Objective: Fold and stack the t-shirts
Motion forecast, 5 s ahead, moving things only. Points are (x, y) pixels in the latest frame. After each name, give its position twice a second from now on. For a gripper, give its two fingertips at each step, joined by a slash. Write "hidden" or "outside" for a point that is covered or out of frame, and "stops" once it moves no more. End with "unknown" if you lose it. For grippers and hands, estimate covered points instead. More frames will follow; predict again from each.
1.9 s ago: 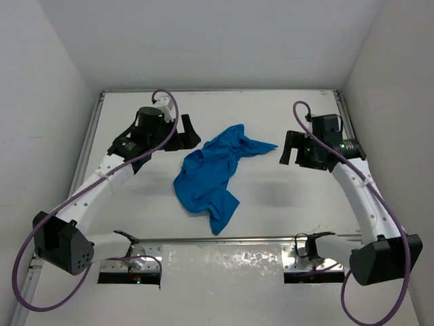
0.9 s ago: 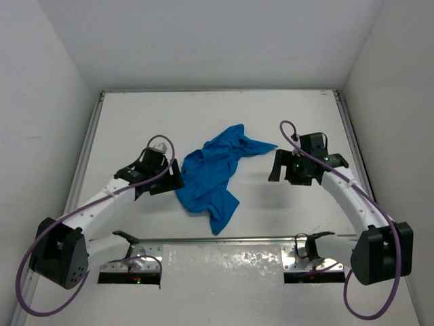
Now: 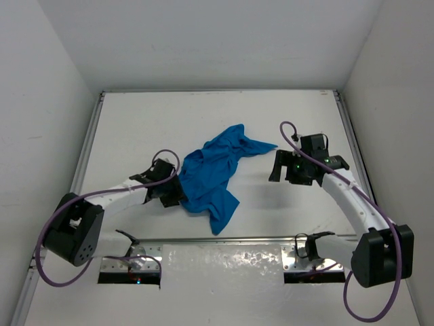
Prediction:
blue t-shirt: (216, 172) (209, 166) (203, 162) (203, 162) (203, 162) (203, 162) (203, 162) (211, 156) (212, 154) (211, 154) (213, 149)
robot's left gripper: (180, 203)/(187, 199) (172, 159)/(173, 158) (162, 157)/(177, 150) (169, 188)/(183, 182) (155, 203)/(165, 196) (156, 212)/(166, 205) (161, 206)/(162, 205) (162, 162)/(164, 161) (162, 153)/(163, 152) (162, 152)/(163, 151) (161, 145)/(162, 144)
robot's right gripper: (270, 179)/(291, 181) (274, 173)/(294, 176) (274, 166)/(291, 170) (273, 164)/(292, 167) (275, 163)/(293, 166) (276, 164)/(295, 166) (277, 165)/(296, 167) (267, 162)/(284, 166) (264, 151)/(278, 156) (265, 155)/(274, 158) (272, 160)/(272, 160)

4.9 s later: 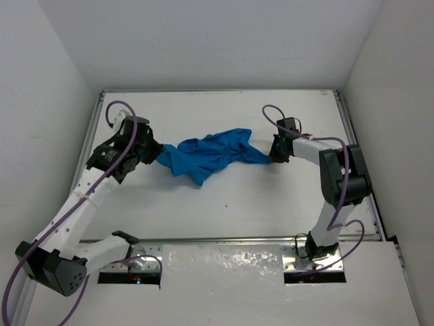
blue t-shirt: (211, 153) (219, 135) (225, 126) (227, 134) (227, 157) (227, 171) (227, 177) (227, 182) stops
robot's left gripper: (162, 148)/(163, 146) (143, 99)/(144, 97) (122, 84)/(123, 82) (110, 88)/(111, 86) (78, 99)/(79, 97) (138, 155)/(139, 153) (146, 136)/(147, 135) (150, 137)/(151, 136) (153, 140)/(154, 139) stops
robot's right gripper: (271, 160)/(272, 160) (297, 94)/(298, 94) (326, 85)/(326, 85) (359, 80)/(360, 80) (387, 87)/(387, 87) (323, 130)/(323, 130) (296, 111)/(300, 112) (288, 141)/(300, 143) (273, 196)/(283, 193) (269, 215)/(279, 210) (269, 217)/(278, 212)

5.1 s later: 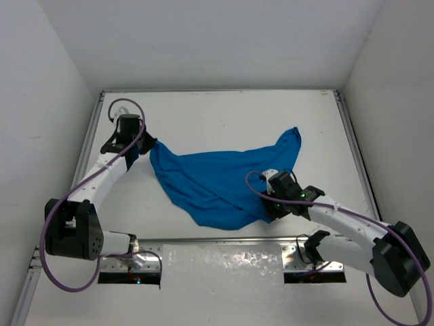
blue t-shirt: (227, 183) (227, 183) (227, 183) (227, 183) (226, 182) (216, 175) (224, 140) (232, 151) (223, 141) (220, 142) (223, 154)
robot's left gripper: (153, 141)/(154, 140) (153, 140)/(154, 139) (153, 140)/(154, 139) (153, 140)/(154, 139) (153, 140)/(154, 139) (146, 120)/(147, 119) (95, 61)/(96, 59) (119, 62)/(121, 60) (140, 68)/(141, 66) (130, 103)/(132, 102) (113, 129)/(114, 128)
robot's right gripper: (266, 216)/(276, 211) (261, 219)/(270, 214) (265, 219)/(274, 214) (266, 219)/(272, 215) (268, 217)/(269, 217) (283, 139)/(283, 138) (354, 101)/(355, 102) (346, 89)/(347, 89) (305, 96)/(305, 96) (326, 115)/(327, 115) (334, 147)/(335, 147)

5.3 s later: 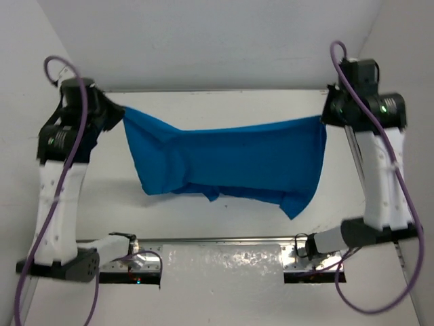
blue t-shirt: (226, 160) (225, 116) (237, 87) (231, 124) (231, 149) (234, 155) (235, 157) stops
robot's left gripper: (123, 108)/(124, 107) (150, 48)/(151, 47) (142, 43)/(144, 41) (139, 150)/(141, 149) (150, 195)/(152, 193) (149, 200)/(155, 192) (152, 171)/(163, 162) (161, 163)/(172, 155) (157, 166)/(166, 159) (147, 157)/(158, 152) (146, 169)/(156, 163)
robot's right gripper: (327, 119)/(328, 119) (304, 68)/(304, 68) (321, 61)/(322, 62) (306, 156)/(306, 156) (312, 192)/(312, 192) (316, 198)/(323, 204) (314, 171)/(323, 178) (300, 162)/(309, 167) (298, 162)/(306, 167) (298, 161)/(307, 166) (302, 173)/(310, 178)

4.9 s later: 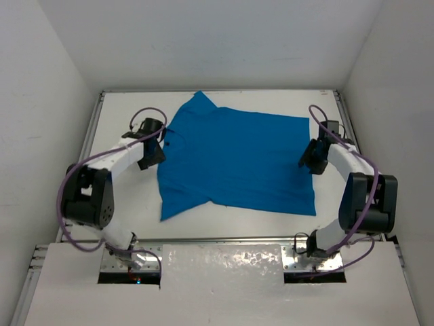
robot's left gripper: (148, 167)/(158, 162) (151, 194)/(162, 188) (156, 208)/(166, 203) (162, 206)/(171, 201) (157, 209)/(168, 203) (162, 210)/(170, 205) (171, 193)/(172, 193) (174, 167)/(180, 160) (164, 162)/(177, 154) (164, 188)/(176, 181) (169, 185)/(172, 183)
robot's right gripper: (301, 167)/(309, 172) (306, 185)/(313, 191) (306, 191)/(314, 197) (306, 189)/(314, 196) (306, 189)/(314, 195) (307, 197)/(315, 204) (307, 193)/(314, 199) (307, 185)/(315, 191) (305, 191)/(313, 196) (302, 204)/(309, 210) (303, 204)/(310, 210)

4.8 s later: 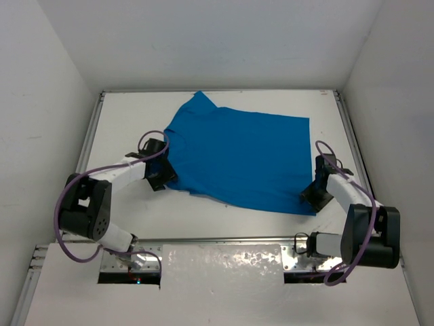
robot's left gripper: (166, 187)/(176, 181) (168, 186)/(170, 185) (166, 196)/(167, 195) (161, 197)/(171, 189) (169, 193)/(175, 187) (174, 201)/(180, 196) (178, 195)/(179, 194) (180, 191)/(181, 190) (177, 187)/(178, 186) (174, 176)/(176, 175) (177, 169)/(178, 168)
robot's right gripper: (302, 204)/(309, 210) (309, 209)/(309, 210) (313, 205)/(314, 205) (313, 202)/(316, 204) (314, 200)/(316, 201) (308, 205)/(315, 210) (308, 210)/(313, 215) (309, 212)/(311, 214) (316, 209)/(316, 209) (315, 191)/(316, 192) (314, 174)/(314, 175)

